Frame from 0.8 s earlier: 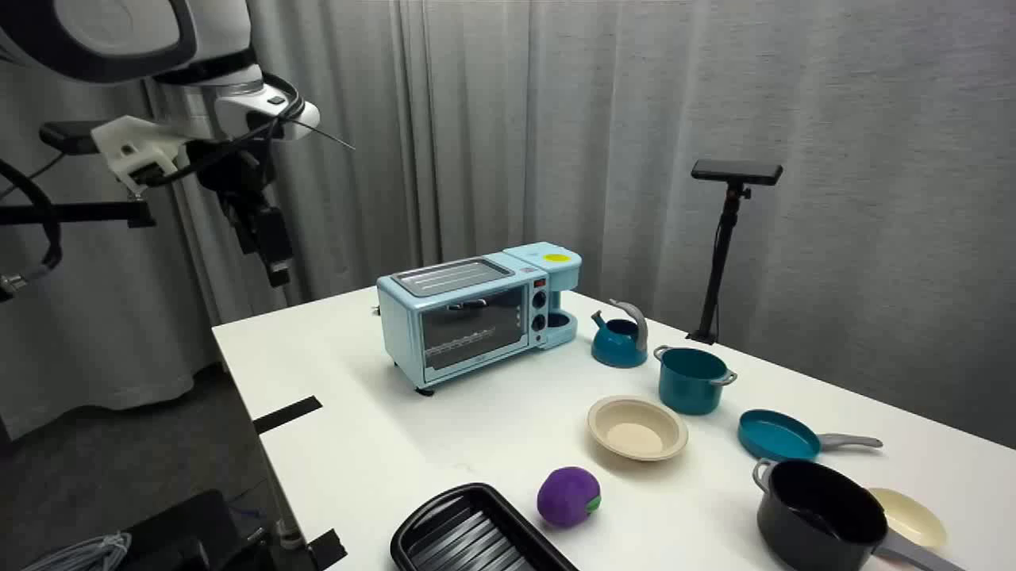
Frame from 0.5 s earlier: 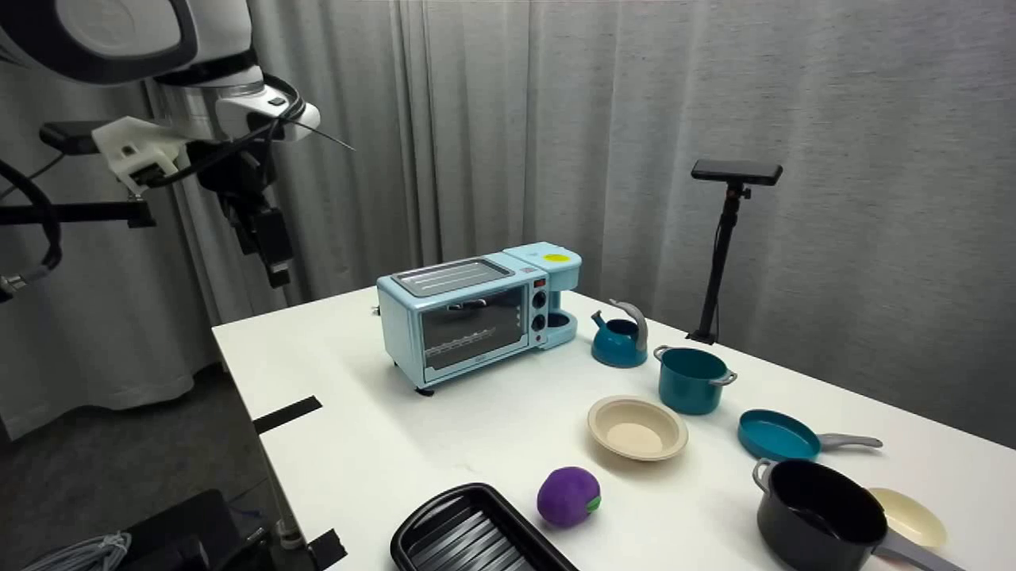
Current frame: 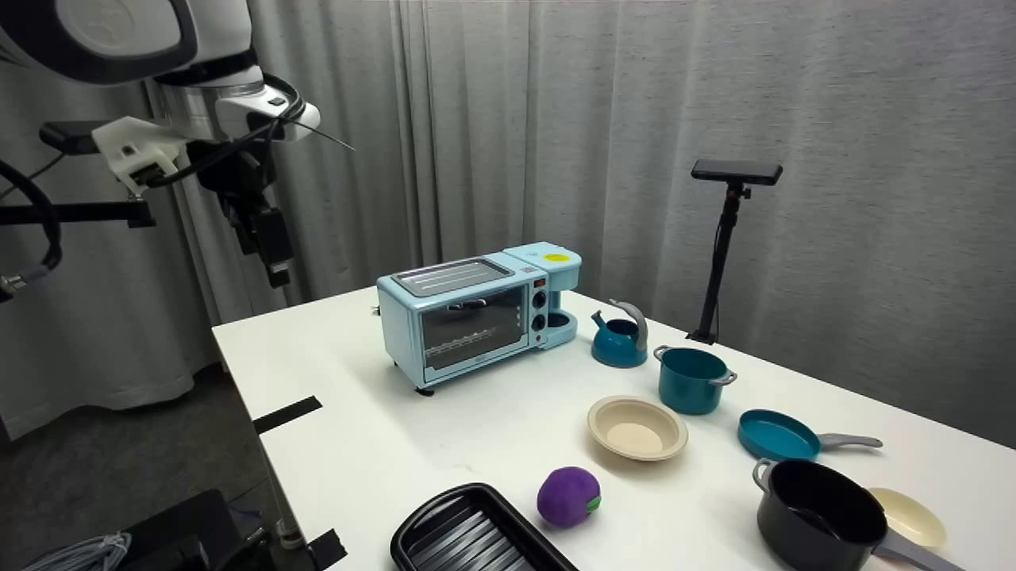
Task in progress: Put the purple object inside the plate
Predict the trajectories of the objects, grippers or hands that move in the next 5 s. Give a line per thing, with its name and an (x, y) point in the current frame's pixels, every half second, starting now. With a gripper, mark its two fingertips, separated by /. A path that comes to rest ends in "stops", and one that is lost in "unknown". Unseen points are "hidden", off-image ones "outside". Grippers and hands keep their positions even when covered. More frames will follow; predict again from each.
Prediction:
purple toy eggplant: (568, 496) (568, 496) (568, 496) (568, 496) (568, 496) (568, 496) (568, 496) (568, 496) (566, 473) (588, 425) (614, 388)
robot gripper: (279, 284)/(249, 252) (311, 297)/(280, 264) (404, 334)/(368, 299) (471, 384)/(430, 348) (526, 439)/(482, 400) (581, 493)/(534, 453) (599, 504)/(550, 463) (579, 512)/(533, 472) (576, 489)/(550, 463) (599, 438)/(575, 418) (625, 399)/(601, 381)

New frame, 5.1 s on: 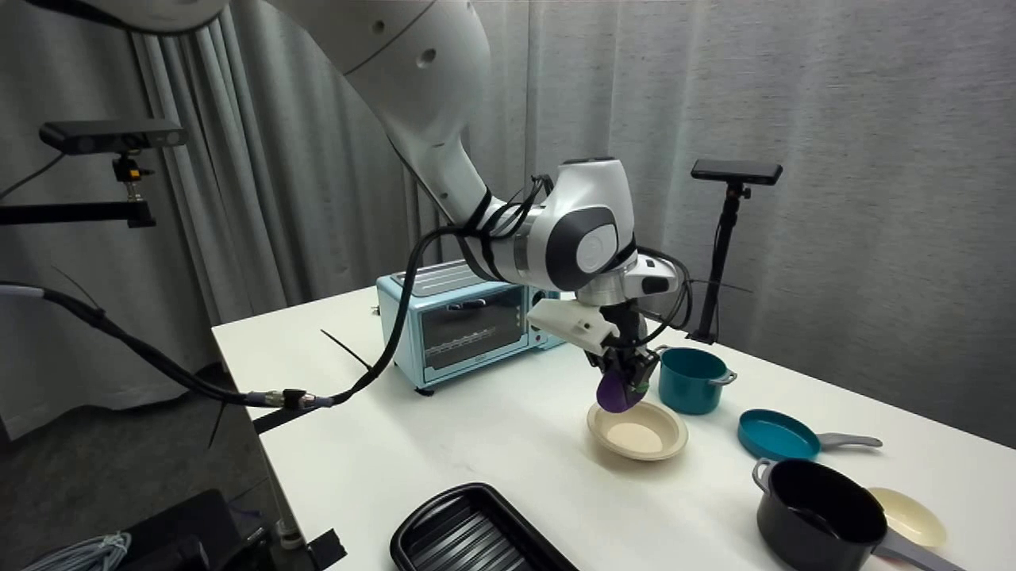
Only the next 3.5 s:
purple toy eggplant: (621, 389) (635, 421) (635, 431) stops
robot gripper: (632, 400)/(608, 382) (645, 432)/(620, 413) (648, 446)/(616, 424) (646, 428)/(603, 403) (639, 415)/(592, 390) stops

